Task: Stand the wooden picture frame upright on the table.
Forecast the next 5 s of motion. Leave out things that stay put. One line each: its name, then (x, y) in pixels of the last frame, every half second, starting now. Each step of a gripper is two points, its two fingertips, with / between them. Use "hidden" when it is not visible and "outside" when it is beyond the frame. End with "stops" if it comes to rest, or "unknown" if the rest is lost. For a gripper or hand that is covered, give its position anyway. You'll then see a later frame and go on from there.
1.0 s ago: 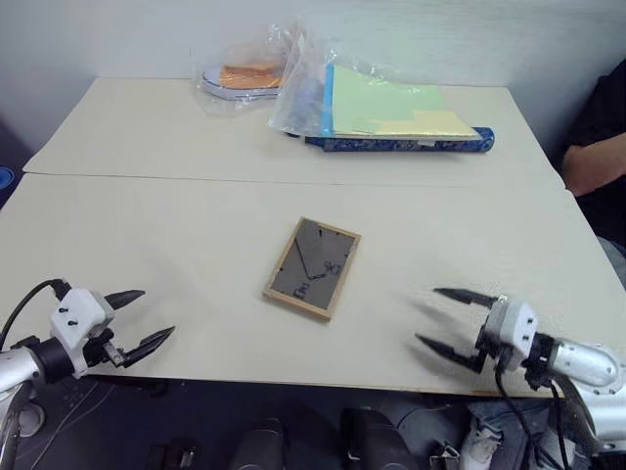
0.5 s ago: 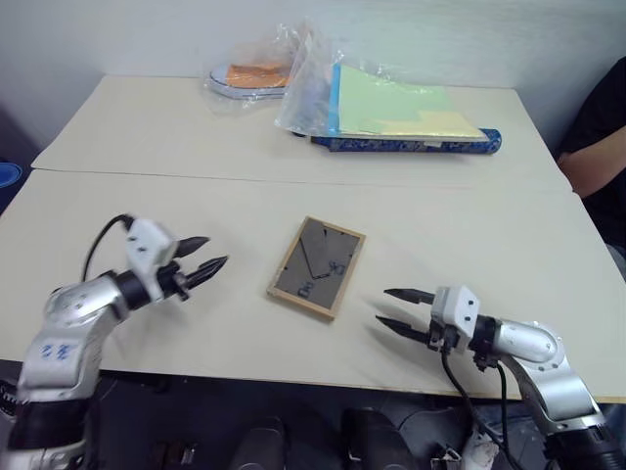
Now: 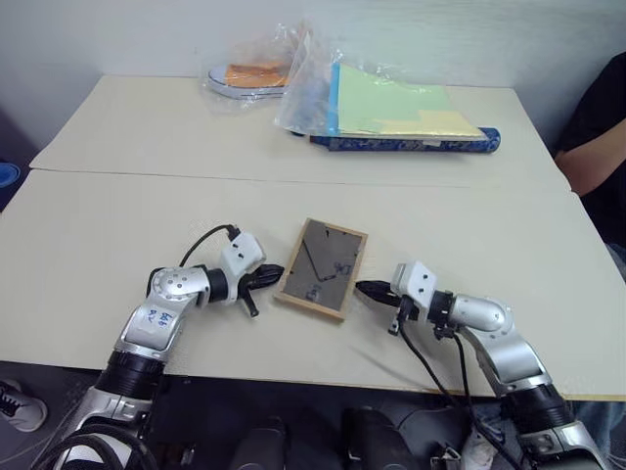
wooden picture frame: (322, 269) (324, 271) (326, 272) (326, 271) (332, 268) (326, 246) (327, 242) (313, 256) (325, 273) (326, 258) (362, 212)
left gripper: (285, 268)/(283, 271) (287, 279)/(287, 280) (290, 289)/(291, 288) (309, 289)/(317, 284) (312, 292)/(319, 290) (302, 276)/(309, 280) (301, 273)/(308, 278) (291, 286)/(295, 283) (295, 298)/(303, 289) (297, 281)/(306, 266) (212, 238)/(225, 247)
right gripper: (355, 283)/(355, 286) (359, 287)/(359, 290) (363, 292)/(363, 294) (358, 294)/(358, 297) (367, 294)/(367, 296) (351, 239)/(340, 267) (338, 238)/(326, 280) (365, 222)/(351, 275) (347, 226)/(345, 276) (343, 238)/(341, 263) (361, 234)/(352, 244)

